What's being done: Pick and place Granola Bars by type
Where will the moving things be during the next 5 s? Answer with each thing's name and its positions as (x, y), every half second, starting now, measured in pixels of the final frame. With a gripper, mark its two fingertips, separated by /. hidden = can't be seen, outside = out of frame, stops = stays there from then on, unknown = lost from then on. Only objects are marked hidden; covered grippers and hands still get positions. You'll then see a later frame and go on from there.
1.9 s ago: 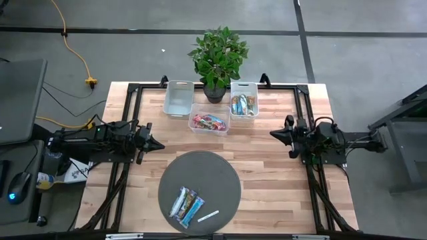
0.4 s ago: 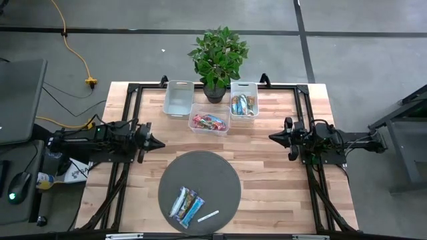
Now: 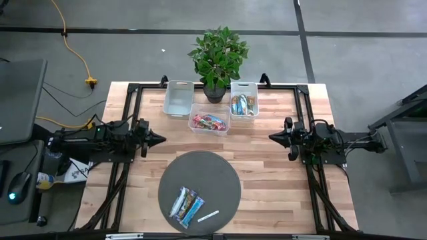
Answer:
robot's left gripper: (166, 140)/(166, 140) (166, 138)/(166, 138) (167, 133)/(167, 133) (174, 129)/(174, 129) (191, 129)/(191, 129) (189, 148)/(189, 148) (184, 170)/(184, 170) (200, 188)/(200, 188) (192, 194)/(192, 194) (171, 195)/(171, 195) (174, 201)/(174, 201)

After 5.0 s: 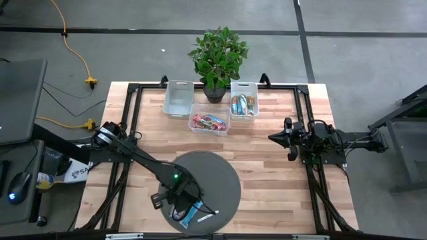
white and blue granola bar: (178, 202) (178, 202) (178, 202) (178, 202) (178, 202) (178, 202) (178, 202) (179, 201) (183, 196) (186, 186) (172, 128)
robot's left gripper: (174, 201)/(174, 201) (179, 198)/(179, 198) (184, 198)/(178, 199) (185, 198)/(175, 196) (186, 200)/(176, 198) (185, 199)/(176, 197) (183, 198)/(175, 196) (181, 197)/(178, 196) (184, 190)/(182, 190) (183, 174)/(181, 177) (171, 127)/(173, 129)

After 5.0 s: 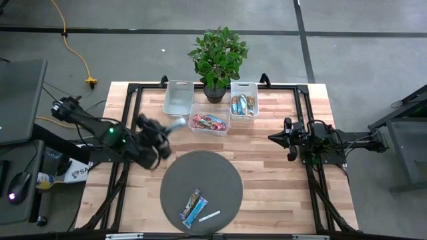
white and blue granola bar: (172, 128) (165, 95) (170, 85) (171, 91) (171, 91) (173, 95) (173, 98) (177, 105) stops
robot's left gripper: (171, 127)/(173, 129) (160, 102)/(163, 102) (168, 91)/(170, 91) (170, 97)/(172, 96) (169, 97)/(171, 97) (169, 99)/(171, 99) (170, 102)/(173, 102) (175, 102)/(181, 103) (167, 104)/(172, 105) (169, 134)/(174, 137) (173, 168)/(179, 171)

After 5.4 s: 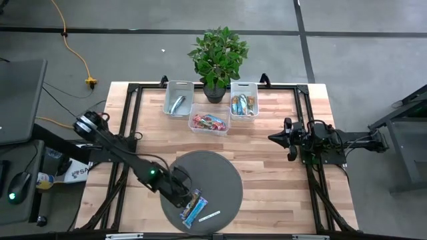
brown granola bar: (190, 205) (190, 205) (190, 205) (191, 205) (191, 205) (192, 206) (192, 203) (192, 201) (192, 180) (183, 137) (172, 105)
robot's left gripper: (183, 189)/(188, 194) (186, 193)/(191, 198) (189, 194)/(194, 199) (192, 190)/(197, 195) (191, 192)/(196, 197) (194, 196)/(199, 200) (194, 197)/(197, 199) (196, 195)/(197, 197) (199, 171)/(200, 173) (183, 124)/(184, 125) (172, 93)/(173, 94)

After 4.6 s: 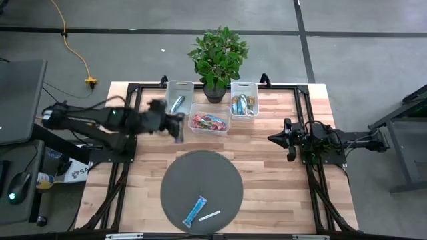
brown granola bar: (180, 128) (169, 99) (173, 100) (178, 102) (182, 104) stops
robot's left gripper: (181, 117)/(182, 118) (169, 88)/(171, 89) (171, 89)/(173, 90) (181, 96)/(182, 97) (181, 97)/(185, 98) (182, 94)/(188, 96) (178, 90)/(183, 93) (169, 116)/(173, 120) (166, 136)/(170, 140) (168, 162)/(173, 167) (180, 184)/(185, 190)

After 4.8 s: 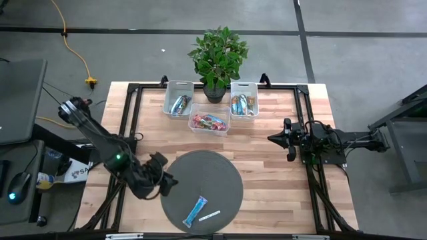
bright blue granola bar: (195, 212) (195, 212) (195, 212) (195, 212) (195, 212) (195, 212) (196, 212) (197, 212) (204, 208) (211, 204) (212, 203)
robot's left gripper: (173, 176)/(178, 181) (186, 198)/(191, 203) (188, 205)/(194, 210) (191, 202)/(197, 209) (193, 205)/(199, 212) (195, 206)/(200, 213) (195, 207)/(199, 212) (196, 208)/(198, 211) (199, 207)/(202, 210) (214, 195)/(216, 199) (215, 200)/(217, 203)

